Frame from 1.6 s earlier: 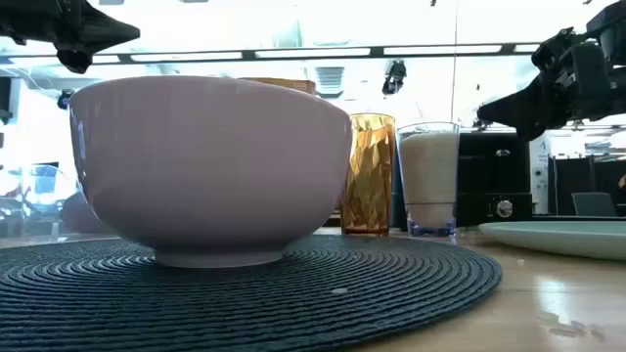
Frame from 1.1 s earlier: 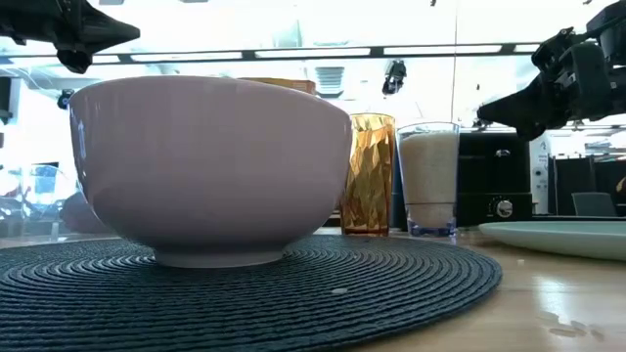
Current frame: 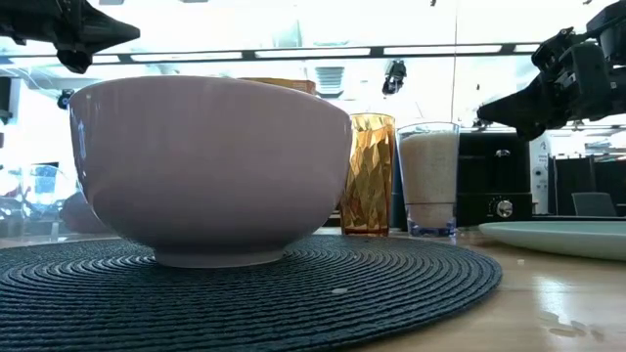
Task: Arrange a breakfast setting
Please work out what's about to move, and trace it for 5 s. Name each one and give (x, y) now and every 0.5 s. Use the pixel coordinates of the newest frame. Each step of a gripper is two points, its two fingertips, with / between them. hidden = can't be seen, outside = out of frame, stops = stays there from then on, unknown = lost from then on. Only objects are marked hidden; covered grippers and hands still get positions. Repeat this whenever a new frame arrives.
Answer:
robot's left gripper: (139, 33)/(139, 33) (140, 33)/(140, 33) (140, 33)/(140, 33) (139, 24)/(139, 24) (158, 25)/(158, 25) outside (179, 1)/(179, 1) (181, 38)/(182, 35) (177, 68)/(186, 59) (175, 86)/(185, 83) (182, 110)/(192, 107)
robot's right gripper: (482, 126)/(481, 127) (482, 126)/(481, 127) (482, 126)/(481, 127) (482, 126)/(481, 127) (472, 105)/(471, 106) (464, 85)/(464, 87) (440, 70)/(440, 72) (424, 86)/(424, 87) (421, 93)/(422, 94) (416, 87)/(417, 88) (407, 87)/(408, 88)

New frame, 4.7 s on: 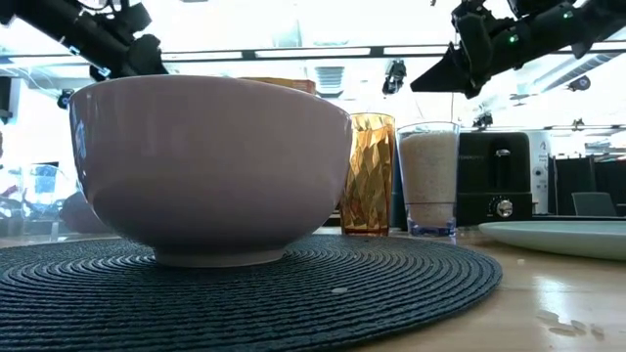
orange Panda Puffs cereal bag: (277, 155) (277, 155) (278, 155) (279, 155) (283, 159) (263, 152) (244, 65) (182, 3) (149, 26) (121, 29) (100, 0)
robot's left gripper: (171, 98)/(183, 97) (189, 122)/(198, 119) (206, 141)/(212, 139) (218, 155)/(224, 154) (227, 170)/(229, 171) (226, 160)/(227, 160) (203, 82)/(203, 82) (132, 12)/(130, 11) (105, 8)/(103, 6) outside outside
robot's right gripper: (411, 85)/(411, 86) (407, 85)/(408, 86) (408, 89)/(408, 89) (406, 85)/(407, 86) (403, 72)/(404, 73) (404, 75)/(405, 76) (405, 80)/(406, 81) (407, 84)/(407, 85) stops

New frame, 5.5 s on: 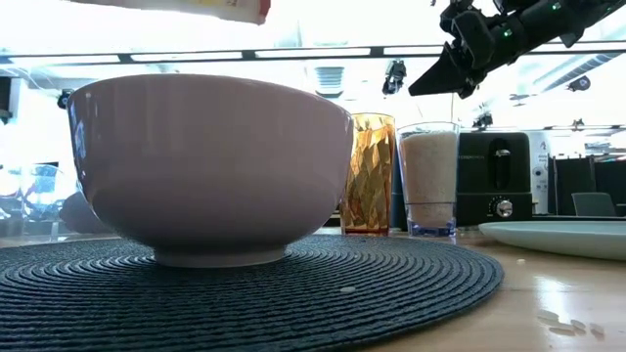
orange Panda Puffs cereal bag: (86, 0) (96, 0) (49, 10) (64, 4) (73, 0) (81, 2) (94, 2) (88, 5) (79, 8) (85, 2) (80, 11)

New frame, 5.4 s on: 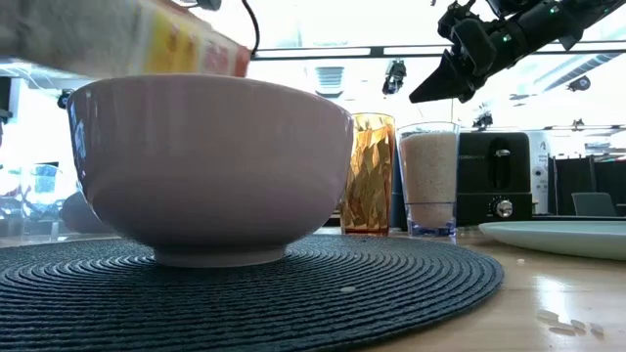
orange Panda Puffs cereal bag: (74, 22) (102, 0) (101, 0) (95, 4) (80, 18) (87, 12) (86, 9) (76, 14) (63, 24) (68, 27) (62, 36)

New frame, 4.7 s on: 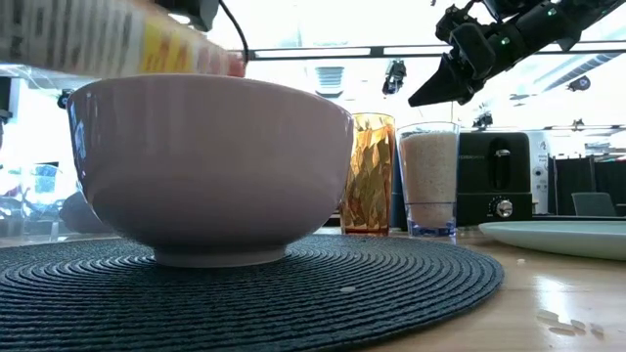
orange Panda Puffs cereal bag: (70, 27) (57, 41) (84, 35) (90, 34) (66, 40) (41, 47) (36, 50) (41, 46) (41, 44) (39, 52) (46, 53)

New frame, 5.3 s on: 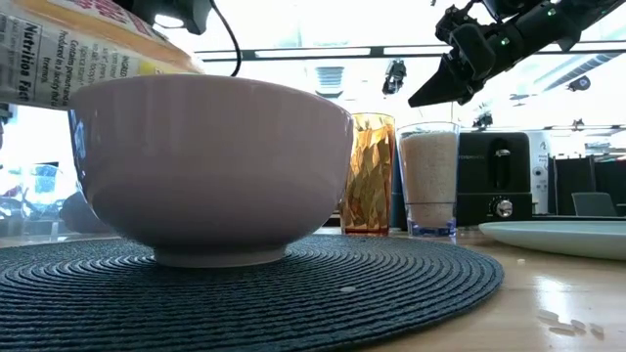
orange Panda Puffs cereal bag: (47, 53) (88, 23) (87, 24) (55, 34) (64, 34) (71, 47) (78, 60) (213, 11) (272, 72) hidden hidden
robot's left gripper: outside outside outside outside outside outside outside (182, 0)/(182, 0) (236, 73)/(236, 73) (236, 155)/(236, 155) (242, 167)/(242, 167)

